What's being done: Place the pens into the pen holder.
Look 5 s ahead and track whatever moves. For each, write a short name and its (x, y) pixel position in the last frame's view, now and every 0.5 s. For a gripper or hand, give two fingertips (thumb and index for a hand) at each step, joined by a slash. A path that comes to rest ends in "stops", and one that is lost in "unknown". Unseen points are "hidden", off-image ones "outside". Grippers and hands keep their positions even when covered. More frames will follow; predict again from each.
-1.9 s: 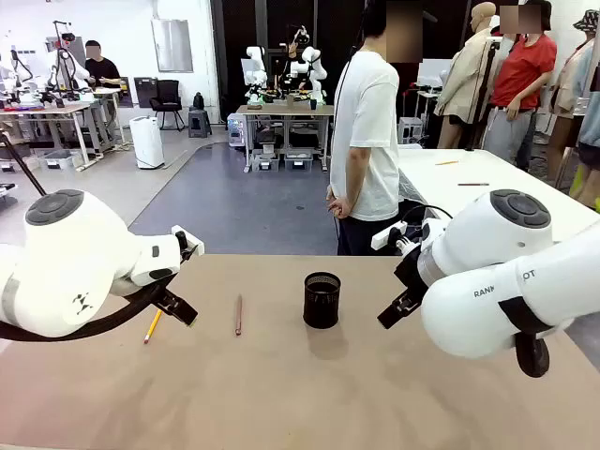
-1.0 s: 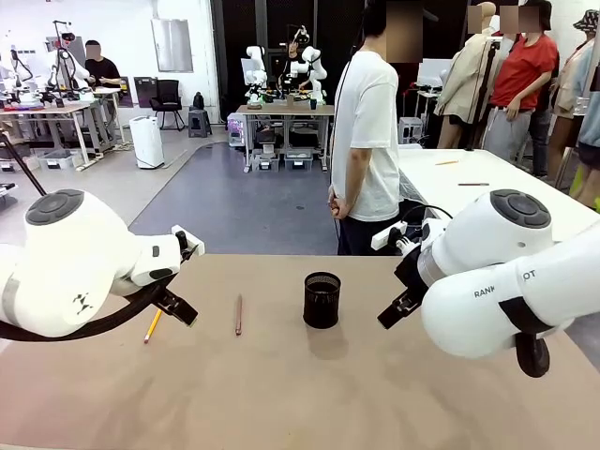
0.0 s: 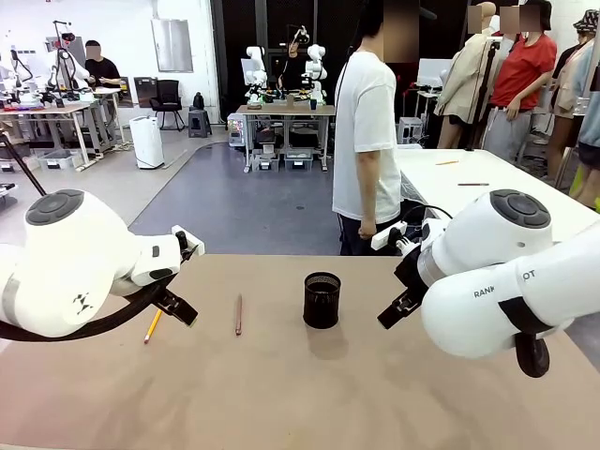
hand on the left: (373, 235)/(368, 238) (382, 234)/(376, 237) (384, 233)/(379, 236) (386, 233)/(381, 235) (386, 233)/(380, 235) (384, 233)/(378, 236) (385, 233)/(379, 236) (387, 233)/(381, 236) (388, 233)/(382, 236) stops
robot's left gripper: (191, 323)/(161, 303) (190, 326)/(161, 306) (199, 330)/(172, 311) (197, 321)/(172, 301) (198, 323)/(172, 303) (210, 317)/(192, 298) (184, 284)/(179, 266) (149, 256)/(144, 235) (144, 238)/(136, 216) (145, 241)/(138, 219) (136, 217)/(127, 195)
robot's right gripper: (412, 301)/(382, 323) (418, 302)/(389, 325) (442, 303)/(413, 331) (443, 303)/(413, 331) (438, 305)/(408, 332) (404, 299)/(377, 321) (412, 253)/(389, 271) (443, 229)/(426, 243) (460, 211)/(446, 226) (458, 209)/(443, 224) (461, 184)/(449, 198)

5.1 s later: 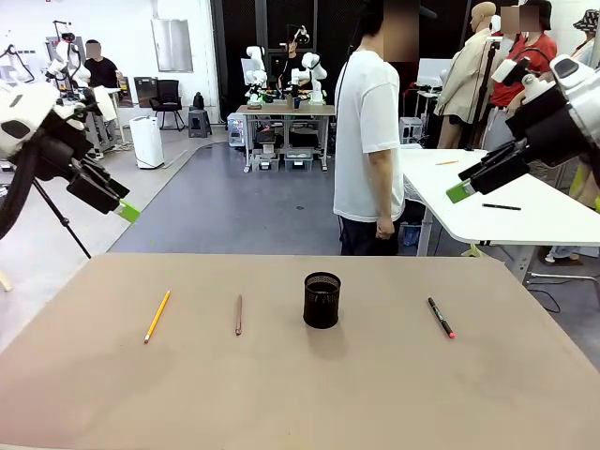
short yellow pencil: (447, 163) (447, 163) (447, 163) (447, 163) (447, 163) (447, 163) (447, 163) (449, 158) (455, 143) (457, 113) (425, 137)
hand on the left: (393, 234)/(387, 238) (397, 233)/(391, 236) (397, 232)/(391, 235) (394, 234)/(388, 238) (393, 232)/(387, 236) (389, 232)/(384, 235) (381, 231)/(375, 235) (379, 227)/(373, 231) (391, 222)/(386, 226) (417, 181)/(414, 188) (427, 140)/(428, 143)
hand on the right: outside outside outside outside outside outside (438, 147)/(445, 149) (448, 147)/(454, 150) (454, 141)/(458, 142) (456, 114)/(461, 112) (421, 134)/(426, 137)
robot's left gripper: (134, 215)/(125, 193) (131, 218)/(124, 195) (129, 219)/(122, 197) (128, 218)/(121, 196) (129, 219)/(122, 196) (129, 219)/(122, 196) (143, 246)/(123, 231) (160, 266)/(130, 254) (163, 267)/(132, 254) (160, 270)/(129, 257) (166, 294)/(133, 284)

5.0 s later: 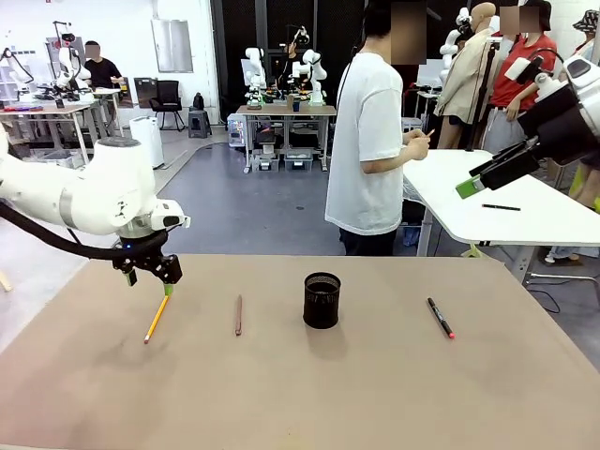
long yellow pencil: (157, 317) (157, 317) (157, 317) (157, 317) (157, 317) (157, 316) (157, 316) (177, 282) (208, 252) (234, 228) (242, 220)
short yellow pencil: (425, 137) (437, 148) (439, 153) (441, 158) (441, 155) (434, 151) (432, 147) (423, 146) (421, 144) (416, 142) (410, 142)
brown pencil: hidden hidden hidden (464, 177) (433, 155) (428, 151) (429, 147) (421, 145) (419, 143) (415, 141) (410, 141)
black pen: (502, 207) (502, 207) (502, 207) (502, 207) (502, 207) (502, 207) (502, 207) (495, 197) (448, 164) (416, 143) (413, 142)
hand on the left: (427, 140)/(428, 143) (438, 148)/(439, 152) (440, 154)/(441, 158) (442, 159)/(443, 164) (443, 155)/(447, 157) (438, 149)/(439, 153) (472, 179)/(478, 186) (482, 188)/(487, 192) (447, 162)/(450, 166) (413, 160)/(414, 165) (396, 208)/(393, 214)
hand on the right: (421, 134)/(426, 137) (430, 146)/(435, 148) (447, 160)/(452, 162) (463, 174)/(470, 176) (432, 151)/(437, 154) (425, 147)/(429, 151) (427, 145)/(431, 150) (419, 144)/(422, 149) (418, 138)/(420, 144) (416, 137)/(417, 143) (412, 140)/(412, 146)
robot's left gripper: (166, 294)/(133, 284) (174, 298)/(140, 294) (178, 305)/(143, 303) (178, 308)/(142, 307) (171, 311)/(145, 309) (163, 309)/(155, 309) (162, 309)/(159, 309) (176, 277)/(173, 277) (222, 238)/(221, 238) (238, 214)/(237, 213) (245, 211)/(245, 210)

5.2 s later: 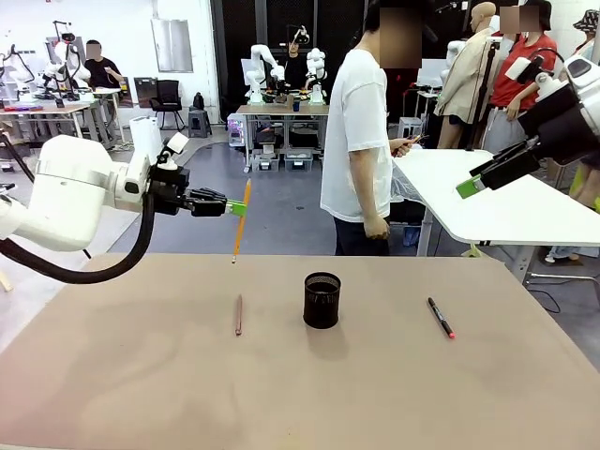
long yellow pencil: (242, 220) (247, 221) (267, 218) (284, 218) (298, 221) (300, 224) (275, 223) (249, 222) (237, 222) stops
short yellow pencil: (409, 143) (409, 143) (413, 145) (392, 154) (355, 169) (345, 174) (326, 213) (307, 252) (312, 282) (314, 290) (314, 290)
brown pencil: (409, 142) (410, 141) (412, 143) (393, 154) (358, 169) (359, 175) (377, 185) (396, 194) (383, 196) (363, 199) (333, 221)
black pen: (412, 142) (412, 142) (414, 143) (394, 153) (360, 169) (361, 174) (378, 185) (396, 195) (383, 196) (364, 199) (370, 202)
hand on the left: (388, 232)/(383, 237) (395, 233)/(390, 238) (385, 225)/(381, 231) (373, 203)/(371, 207) (358, 170)/(361, 173) (343, 171)/(346, 174) (322, 200)/(322, 206) (301, 229)/(299, 238) (313, 255)/(310, 264) (326, 202)/(322, 215) (310, 213)/(307, 222)
hand on the right: (412, 141)/(411, 147) (413, 139)/(413, 145) (415, 143)/(415, 150) (395, 153)/(394, 161) (360, 167)/(357, 175) (357, 174)/(351, 183) (375, 182)/(371, 191) (394, 190)/(391, 200) (380, 192)/(377, 201) (361, 196)/(357, 205) (368, 199)/(365, 209)
robot's left gripper: (245, 210)/(245, 209) (249, 211)/(250, 210) (275, 212)/(275, 210) (288, 213)/(288, 211) (299, 214)/(300, 213) (301, 217)/(301, 215) (280, 214)/(281, 213) (252, 213)/(252, 211) (239, 212)/(239, 211) stops

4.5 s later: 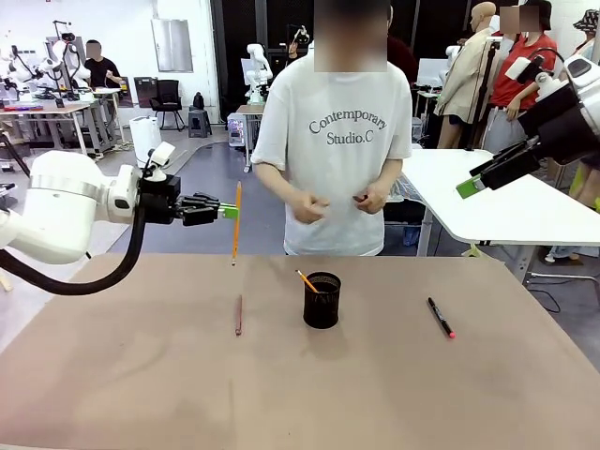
brown pencil: (363, 199) (333, 221) (304, 243) (308, 258) (312, 274) (316, 290) stops
black pen: (364, 199) (370, 202) (377, 206) (369, 206) (362, 206) (354, 206) (341, 238) (328, 269) (318, 294) stops
hand on the left: (326, 202)/(322, 215) (310, 213)/(307, 222) (294, 223)/(292, 229) (311, 217)/(309, 222) (328, 210)/(327, 215) (345, 203)/(344, 208) (334, 210)/(333, 216) (323, 217)/(321, 224) (313, 226)/(311, 233) (310, 239)/(307, 246) (304, 250)/(300, 257)
hand on the right: (361, 196)/(357, 205) (368, 199)/(365, 209) (375, 202)/(373, 213) (369, 203)/(367, 212) (363, 204)/(361, 212) (357, 204)/(354, 211) (372, 216)/(370, 223) (387, 227)/(387, 236) (399, 238)/(400, 247) (402, 245)/(404, 253) (402, 251)/(405, 259)

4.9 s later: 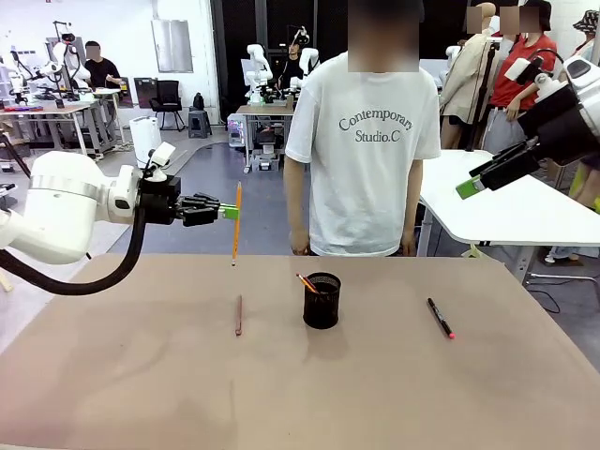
long yellow pencil: (236, 223) (266, 225) (295, 227) (317, 236) (323, 251) (325, 256) (326, 259) (328, 263) (331, 273) (334, 284) (334, 284)
hand on the left: (307, 250)/(303, 257) (294, 250)/(290, 256) (282, 250)/(278, 256) (275, 249)/(271, 255) outside outside outside outside outside outside outside
hand on the right: (404, 251)/(407, 259) (393, 251)/(395, 259) (381, 251)/(384, 259) (371, 250)/(373, 257) outside outside outside outside outside outside outside
robot's left gripper: (238, 214)/(238, 212) (253, 212)/(253, 211) (295, 217)/(295, 215) (319, 228)/(320, 226) (325, 244)/(325, 243) (329, 250)/(330, 248) (328, 250)/(329, 248) (327, 253)/(330, 247) (322, 258)/(328, 242) (317, 257)/(323, 236) (317, 259)/(323, 239)

